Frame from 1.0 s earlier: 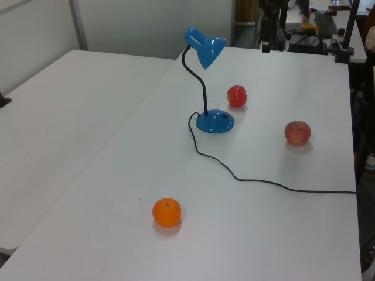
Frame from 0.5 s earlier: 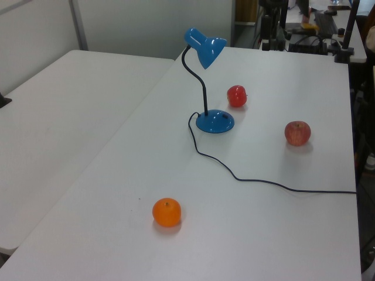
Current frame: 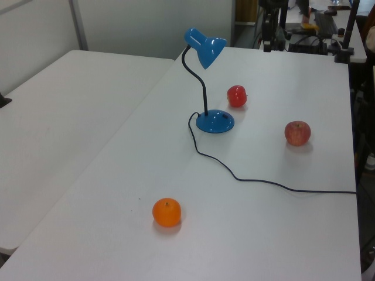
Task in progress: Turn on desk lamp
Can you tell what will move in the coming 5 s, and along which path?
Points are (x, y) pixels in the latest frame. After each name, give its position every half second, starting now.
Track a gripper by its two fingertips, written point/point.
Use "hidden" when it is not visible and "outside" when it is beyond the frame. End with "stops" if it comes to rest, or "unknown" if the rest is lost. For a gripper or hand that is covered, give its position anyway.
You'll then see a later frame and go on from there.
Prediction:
black robot gripper: (267, 52)/(267, 50) (269, 50)/(269, 49) (265, 71)/(265, 69) (258, 96)/(258, 94) (244, 110)/(245, 108) (230, 113)/(230, 111) (225, 114)/(226, 112) stops

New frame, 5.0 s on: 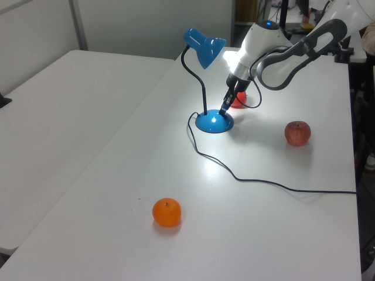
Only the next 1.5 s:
black robot gripper: (221, 114)/(223, 112) (241, 110)/(242, 108) (258, 81)/(259, 79) (265, 57)/(265, 56)

